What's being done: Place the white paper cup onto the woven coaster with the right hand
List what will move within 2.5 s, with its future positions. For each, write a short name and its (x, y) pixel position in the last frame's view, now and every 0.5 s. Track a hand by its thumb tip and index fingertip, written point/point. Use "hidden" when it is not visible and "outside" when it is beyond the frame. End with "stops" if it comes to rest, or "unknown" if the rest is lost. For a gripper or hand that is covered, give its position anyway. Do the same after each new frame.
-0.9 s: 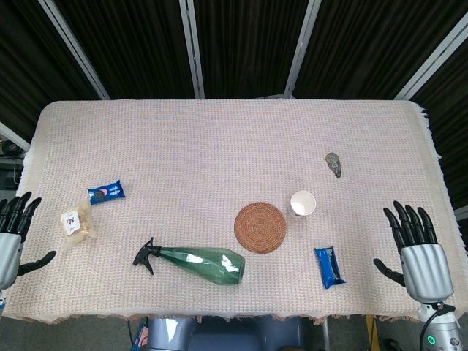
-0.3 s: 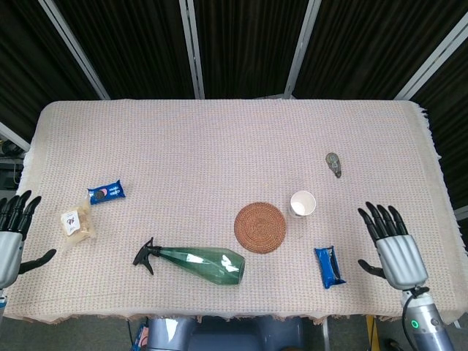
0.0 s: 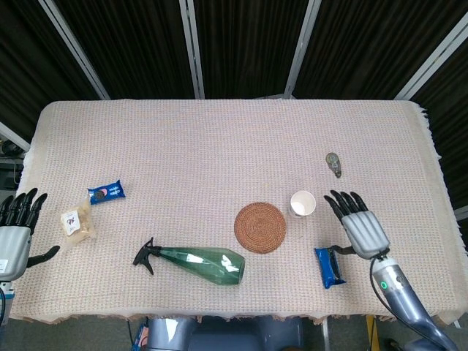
white paper cup: (302, 204) (302, 204) (299, 205) (274, 213) (259, 223) (262, 224)
right hand: (332, 247)/(325, 196) (305, 227)/(295, 179) (298, 213)/(293, 186) (276, 223)/(265, 195) (262, 233)/(250, 206) (267, 243)/(246, 198)

